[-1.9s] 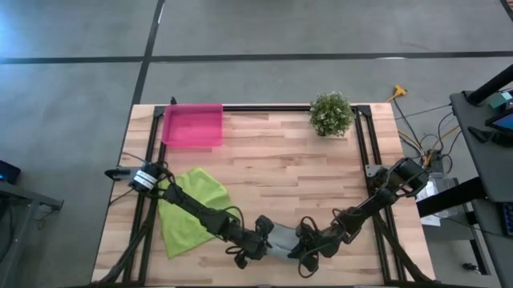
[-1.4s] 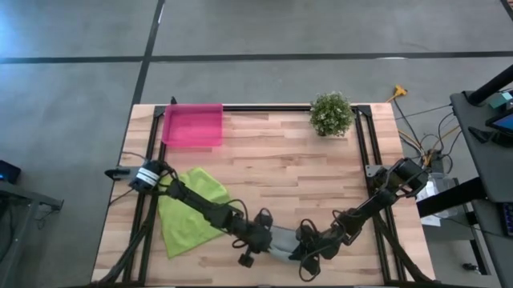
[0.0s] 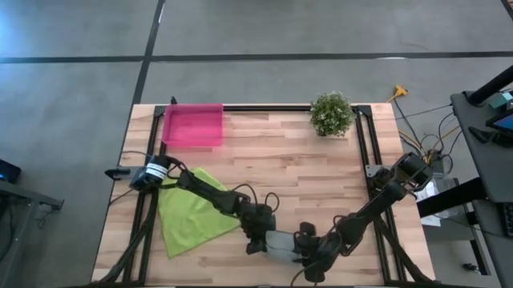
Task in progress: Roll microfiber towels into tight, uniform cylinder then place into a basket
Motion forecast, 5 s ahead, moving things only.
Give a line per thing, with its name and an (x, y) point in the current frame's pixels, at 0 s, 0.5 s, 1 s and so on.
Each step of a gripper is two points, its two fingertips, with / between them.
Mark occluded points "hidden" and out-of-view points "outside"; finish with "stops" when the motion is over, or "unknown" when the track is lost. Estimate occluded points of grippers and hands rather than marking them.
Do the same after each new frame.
robot's right gripper: (293, 261)/(292, 253) (287, 261)/(287, 251) (287, 264)/(287, 254) (288, 264)/(288, 258) (288, 263)/(288, 263) stops

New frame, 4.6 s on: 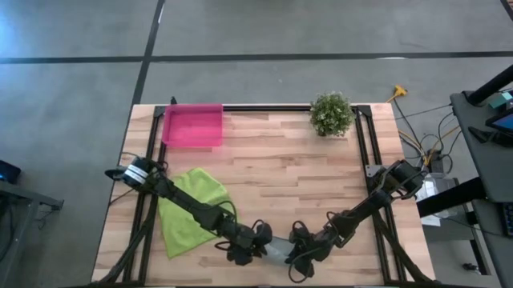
robot's left gripper: (267, 253)/(263, 255) (267, 247)/(262, 251) (270, 246)/(259, 255) (268, 248)/(260, 255) (269, 247)/(262, 255) (263, 251)/(262, 253) (258, 256)/(258, 257) stops
robot's right gripper: (288, 264)/(288, 263) (287, 263)/(287, 263) (287, 263)/(287, 262) (287, 263)/(287, 262) (287, 263)/(287, 262) (287, 263)/(287, 262) (287, 262)/(287, 261) (290, 264)/(290, 263) (292, 266)/(293, 256) (286, 261)/(285, 250) (282, 269)/(279, 258)

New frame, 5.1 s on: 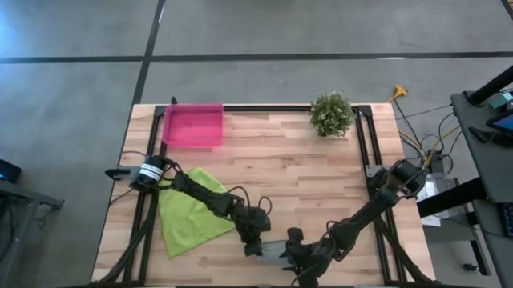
robot's left gripper: (258, 257)/(258, 258) (258, 258)/(258, 258) (259, 258)/(259, 259) (256, 260)/(256, 260) (246, 244)/(244, 252) (258, 252)/(254, 261) (258, 255)/(253, 264) (263, 258)/(258, 267) (260, 246)/(258, 256) (266, 246)/(265, 256) (264, 249)/(264, 257)
robot's right gripper: (282, 268)/(280, 258) (282, 266)/(280, 256) (280, 264)/(279, 255) (280, 264)/(279, 264) (281, 264)/(281, 264) (276, 258)/(276, 257) (274, 256)/(274, 255) (273, 255)/(274, 254) (275, 258)/(275, 257) stops

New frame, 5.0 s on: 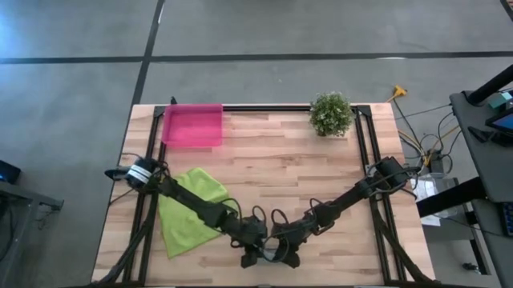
gray microfiber towel: (269, 255) (269, 255) (269, 258) (269, 262) (269, 260) (256, 187) (219, 129) (208, 122) (228, 124) (232, 125) (232, 126)
pink plastic basket: (192, 126) (192, 126) (192, 126) (192, 126) (192, 126) (192, 126) (193, 126) (195, 126) (206, 126) (211, 126) (211, 126)
robot's left gripper: (264, 249)/(264, 257) (260, 244)/(260, 253) (259, 260)/(258, 269) (260, 268)/(260, 269) (256, 262)/(256, 262) (250, 200)/(250, 200) (209, 132)/(209, 132) (207, 133)/(207, 133) (228, 134)/(228, 134) (227, 130)/(234, 134) (223, 122)/(229, 126)
robot's right gripper: (277, 260)/(277, 259) (276, 259)/(276, 259) (276, 259)/(276, 258) (275, 257)/(275, 256) (285, 255)/(284, 246) (298, 214)/(300, 205) (297, 209)/(301, 203) (290, 214)/(295, 209) stops

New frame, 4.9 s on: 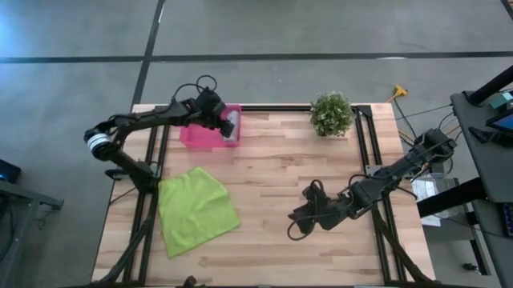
green microfiber towel: (195, 210) (195, 210) (195, 210) (195, 210) (195, 210) (195, 210) (195, 210) (195, 210) (195, 210) (196, 210) (206, 210)
robot's left gripper: (225, 124)/(232, 127) (215, 118)/(221, 122) (214, 149)/(216, 157) (232, 201)/(233, 204) (242, 208)/(244, 211) (237, 211)/(237, 214) (202, 200)/(202, 203) (198, 200)/(198, 203) (195, 204)/(196, 207) (194, 207)/(194, 210) (187, 217)/(187, 220)
robot's right gripper: (289, 216)/(293, 211) (281, 208)/(285, 203) (268, 197)/(270, 191) (273, 205)/(273, 197) (274, 208)/(274, 200) (271, 203)/(271, 196) (242, 217)/(243, 208) (234, 229)/(232, 221) (235, 225)/(232, 219) (238, 226)/(237, 220) (243, 216)/(243, 216)

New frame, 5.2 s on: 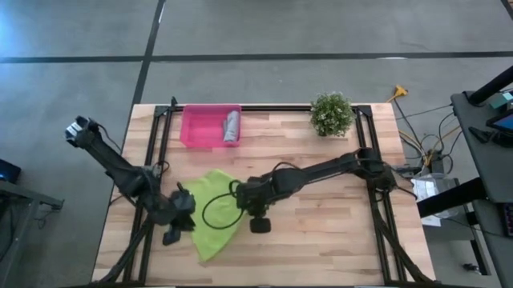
green microfiber towel: (212, 210) (216, 208) (217, 207) (218, 206) (220, 205) (222, 204) (222, 204) (222, 204) (234, 201) (252, 190) (240, 154)
robot's left gripper: (195, 226)/(194, 229) (219, 238)/(222, 246) (225, 249)/(233, 260) (212, 251)/(219, 259) (213, 251)/(215, 254) (228, 256)/(231, 260) (231, 242)/(237, 250) (227, 246)/(233, 252) (223, 247)/(223, 248) (206, 187)/(206, 187) (203, 134)/(203, 134)
robot's right gripper: (248, 210)/(248, 210) (254, 201)/(254, 201) (252, 202)/(252, 202) (256, 203)/(256, 203) (257, 199)/(257, 199) (256, 193)/(256, 193) (256, 192)/(256, 192) (258, 193)/(258, 193) (269, 189)/(269, 189) (284, 168)/(284, 168) (281, 144)/(281, 144)

